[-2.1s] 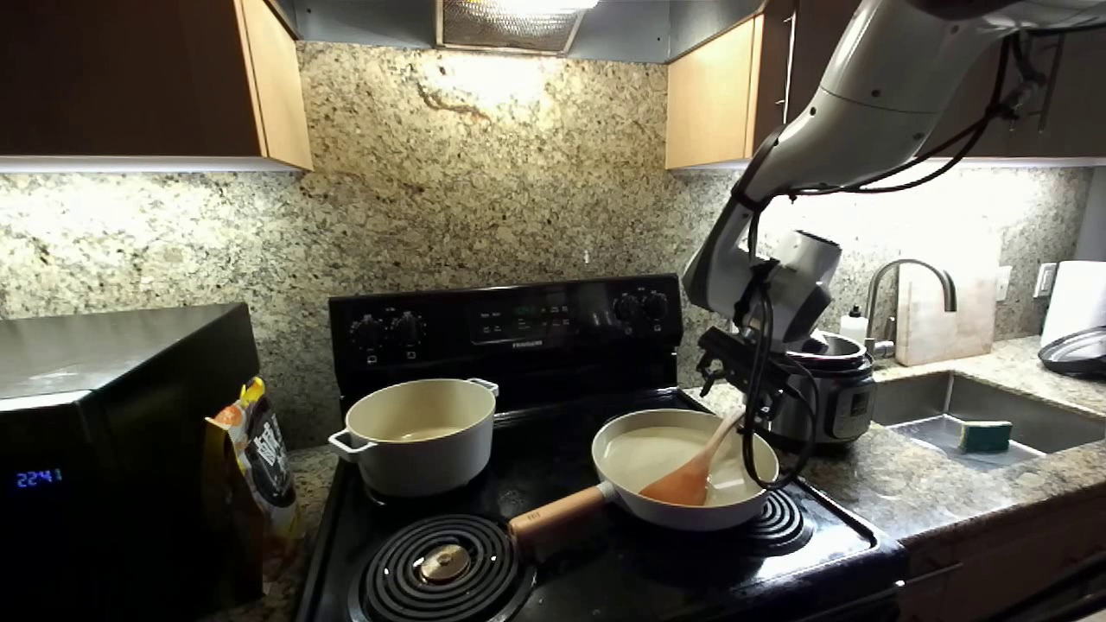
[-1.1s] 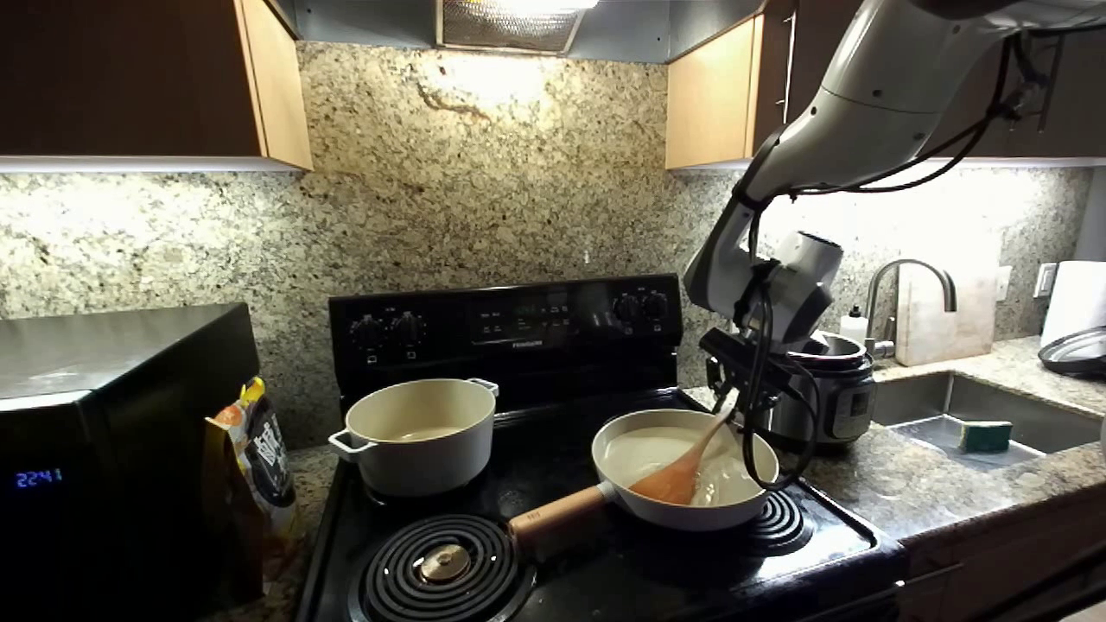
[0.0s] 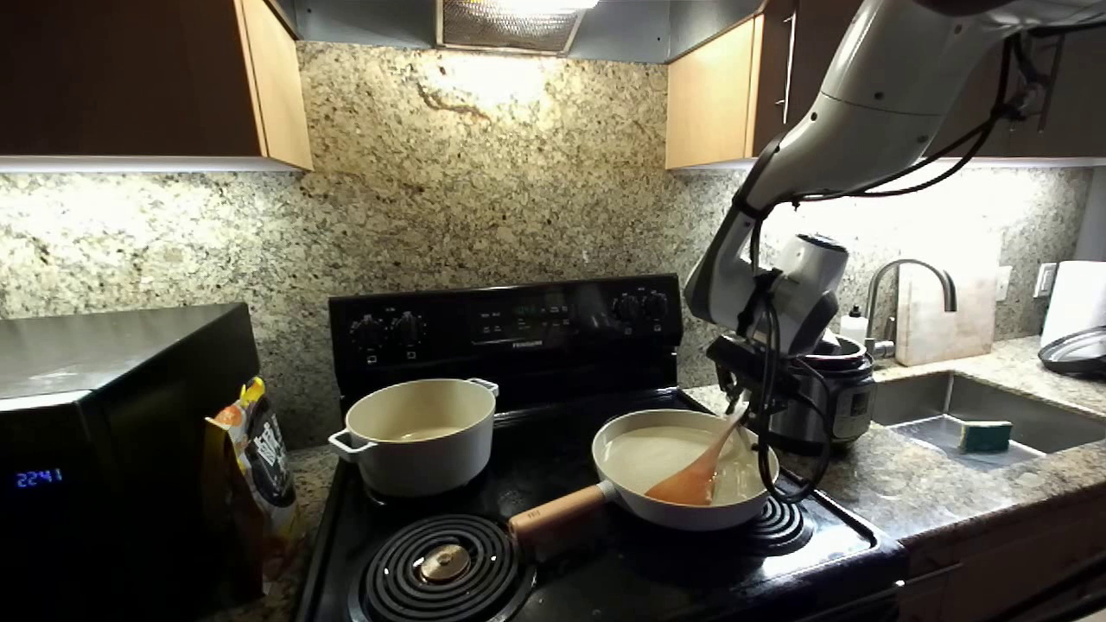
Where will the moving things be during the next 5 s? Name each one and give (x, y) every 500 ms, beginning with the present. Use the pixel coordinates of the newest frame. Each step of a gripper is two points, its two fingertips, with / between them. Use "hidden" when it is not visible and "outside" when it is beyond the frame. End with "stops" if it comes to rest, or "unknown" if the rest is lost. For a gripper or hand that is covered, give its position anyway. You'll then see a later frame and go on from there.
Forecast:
wooden spatula: (696, 466) (706, 466) (714, 466) (715, 463) (727, 460) (728, 451) (725, 439) (721, 427) (707, 427) (692, 438) (691, 446)
gripper: (741, 421)/(729, 414) (752, 421)/(740, 414) (749, 412)/(737, 405) (748, 402)/(736, 395) (768, 395)/(755, 388) (786, 374)/(774, 368) (773, 362)/(761, 356) (750, 356)/(738, 351) (727, 350)/(714, 346) (703, 366)/(691, 362) (699, 372)/(687, 369)

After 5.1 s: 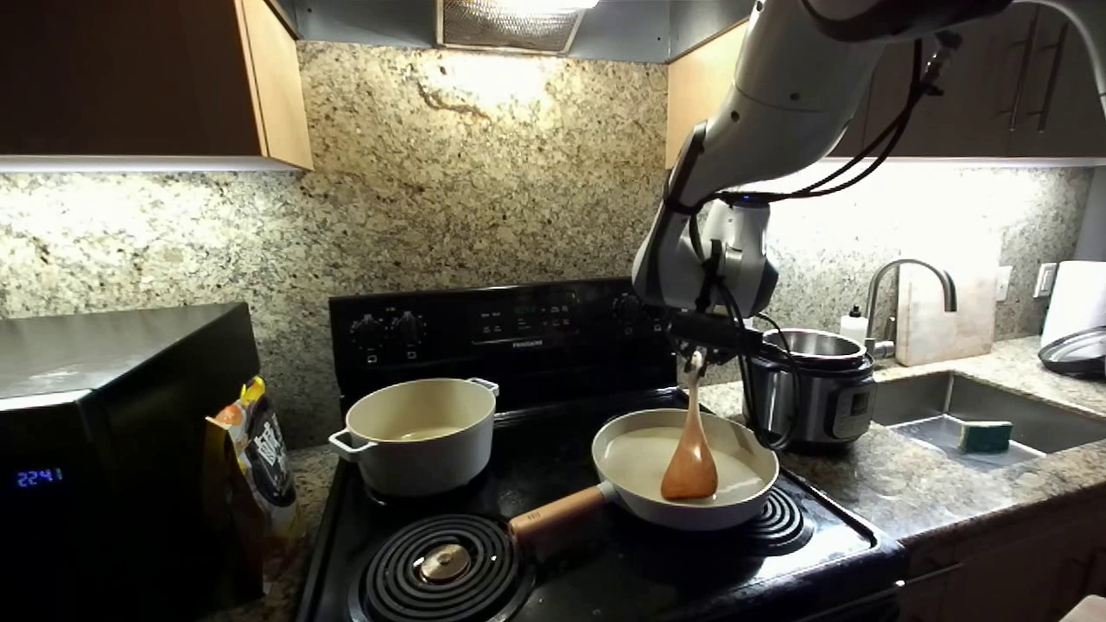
wooden spatula: (691, 447) (709, 452) (719, 436) (729, 418) (712, 403) (691, 407) (683, 427) (692, 438) (698, 454) (711, 454) (719, 444)
gripper: (700, 373)/(688, 370) (723, 382)/(710, 378) (756, 370)/(744, 365) (758, 349)/(746, 345) (733, 333)/(722, 329) (699, 337)/(687, 334) (683, 360)/(671, 358) (680, 366)/(669, 364) (679, 382)/(667, 380) (700, 381)/(688, 379) (729, 375)/(717, 371)

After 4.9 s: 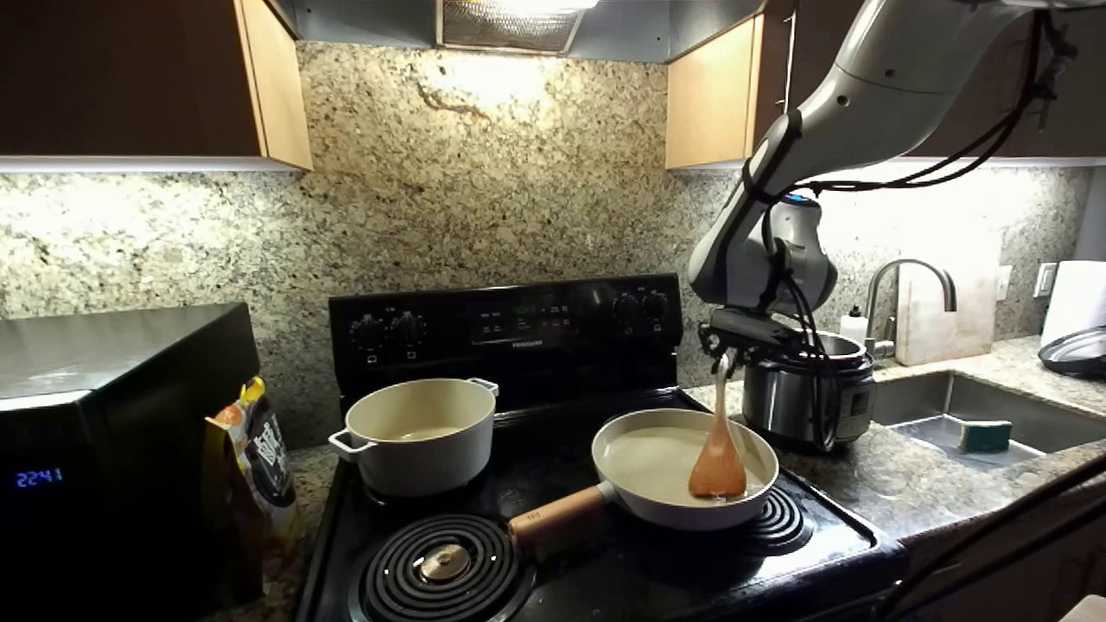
wooden spatula: (719, 446) (717, 431) (707, 415) (683, 411) (660, 409) (659, 441) (666, 460) (684, 461) (697, 451) (711, 442) (717, 434)
gripper: (726, 376)/(714, 372) (729, 362)/(717, 359) (713, 347)/(702, 344) (683, 343)/(672, 340) (661, 337)/(649, 335) (654, 354)/(642, 352) (639, 406)/(627, 406) (666, 400)/(654, 398) (692, 386)/(680, 383) (720, 381)/(708, 378) (727, 373)/(715, 369)

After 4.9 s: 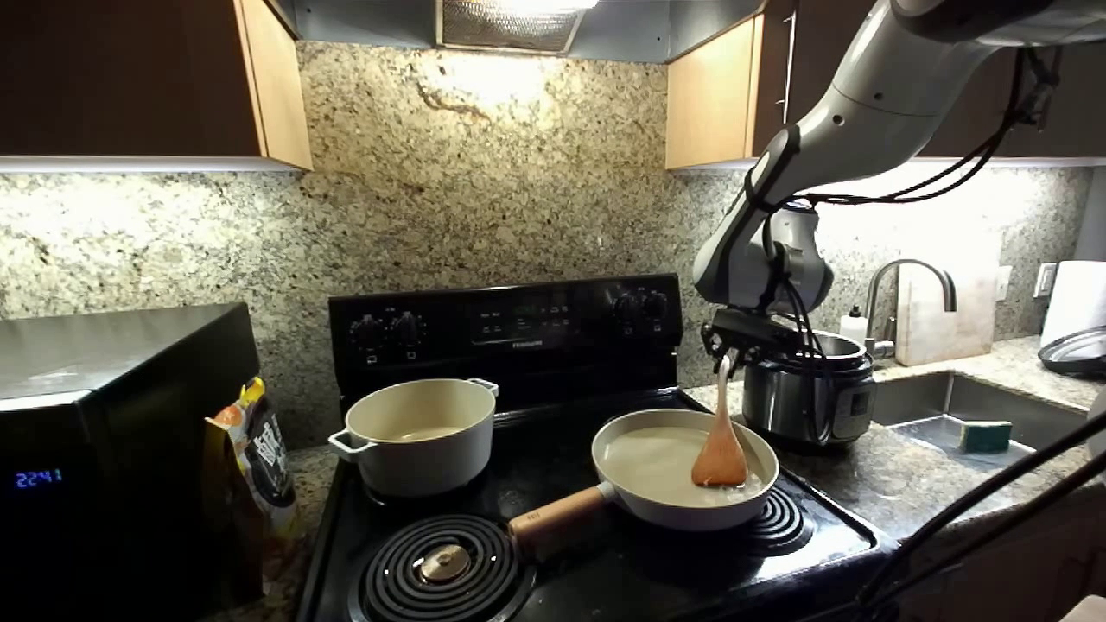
wooden spatula: (721, 435) (706, 429) (692, 423) (679, 420) (670, 428) (671, 439) (684, 454) (698, 448) (717, 437) (722, 421) (710, 413)
gripper: (728, 376)/(716, 372) (716, 361)/(705, 358) (697, 348)/(686, 344) (681, 353)/(670, 350) (662, 361)/(651, 359) (655, 372)/(644, 371) (663, 388)/(651, 387) (688, 377)/(676, 374) (725, 368)/(713, 364) (739, 354)/(727, 349) (722, 346)/(711, 342)

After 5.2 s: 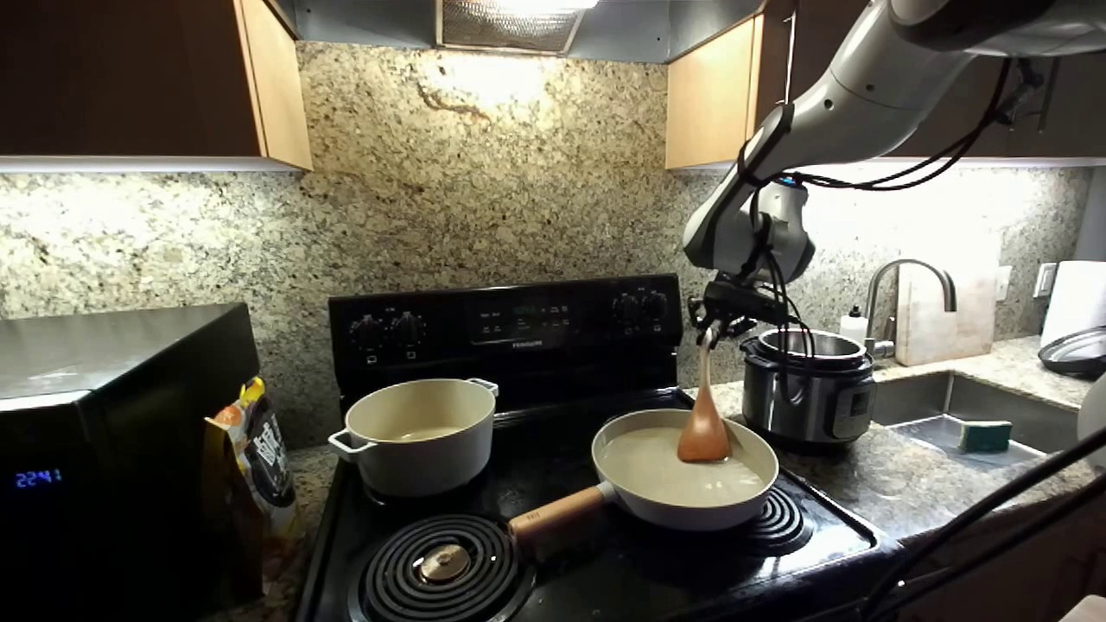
wooden spatula: (703, 411) (693, 413) (693, 413) (698, 413) (700, 413) (700, 413) (694, 414) (679, 418) stops
gripper: (711, 347)/(700, 344) (688, 346)/(677, 344) (683, 345)/(672, 343) (686, 340)/(676, 338) (689, 338)/(679, 337) (689, 338)/(678, 336) (685, 341)/(674, 339) stops

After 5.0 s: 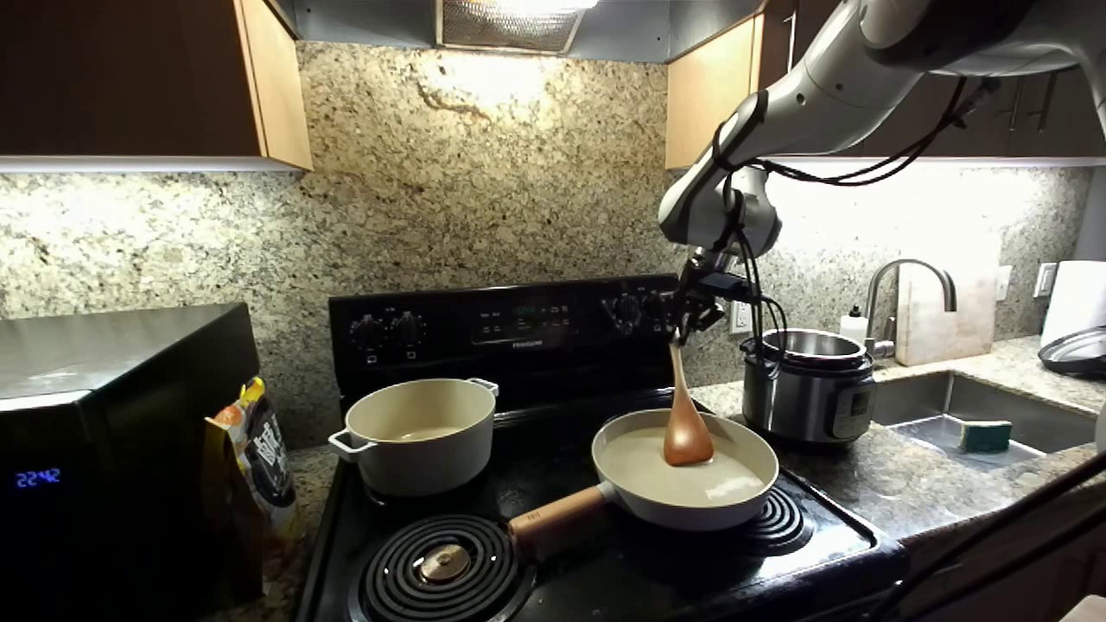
wooden spatula: (686, 418) (666, 418) (649, 421) (661, 440) (683, 452) (701, 454) (707, 448) (695, 438) (684, 429) (664, 425) (655, 424)
gripper: (680, 344)/(669, 342) (633, 392)/(622, 390) (618, 404)/(607, 403) (634, 378)/(623, 377) (652, 383)/(640, 382) (671, 387)/(659, 386) (698, 377)/(686, 375) (704, 363)/(693, 361) (681, 355)/(670, 353) (645, 358)/(635, 357) (630, 359)/(620, 359)

